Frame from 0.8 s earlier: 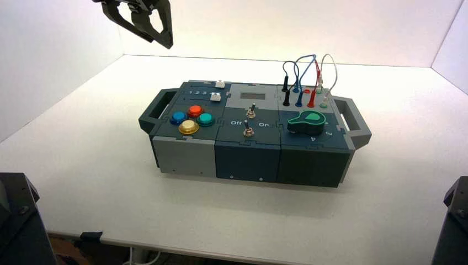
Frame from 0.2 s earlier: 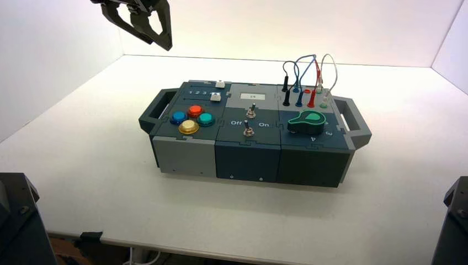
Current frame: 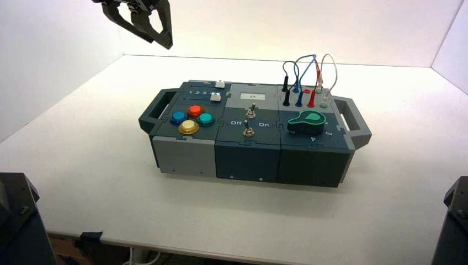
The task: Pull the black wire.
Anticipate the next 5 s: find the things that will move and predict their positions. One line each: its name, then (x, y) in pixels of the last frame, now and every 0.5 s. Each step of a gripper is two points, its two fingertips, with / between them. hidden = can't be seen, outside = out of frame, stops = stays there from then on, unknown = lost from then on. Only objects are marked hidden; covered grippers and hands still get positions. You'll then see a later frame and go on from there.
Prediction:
robot's left gripper: (139, 33)/(172, 45) (153, 27)/(186, 37) (208, 25)/(238, 35) (257, 72)/(279, 89) (271, 77)/(290, 93) (276, 82)/(295, 98) (280, 86)/(294, 97) (279, 82)/(294, 94) (281, 88)/(285, 91) (283, 88)/(283, 89) (286, 71)/(286, 72)

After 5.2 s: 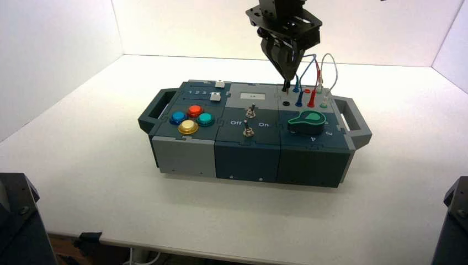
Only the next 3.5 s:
black wire plug: (287, 83) (278, 83) (269, 84) (267, 90) (269, 96) stops
robot's left gripper: (284, 72)/(284, 72) (270, 72)/(270, 72) (260, 75)/(268, 81) (255, 70)/(273, 85) (247, 28)/(269, 40) (188, 42)/(206, 57) (161, 51)/(180, 67) (157, 54)/(176, 70)

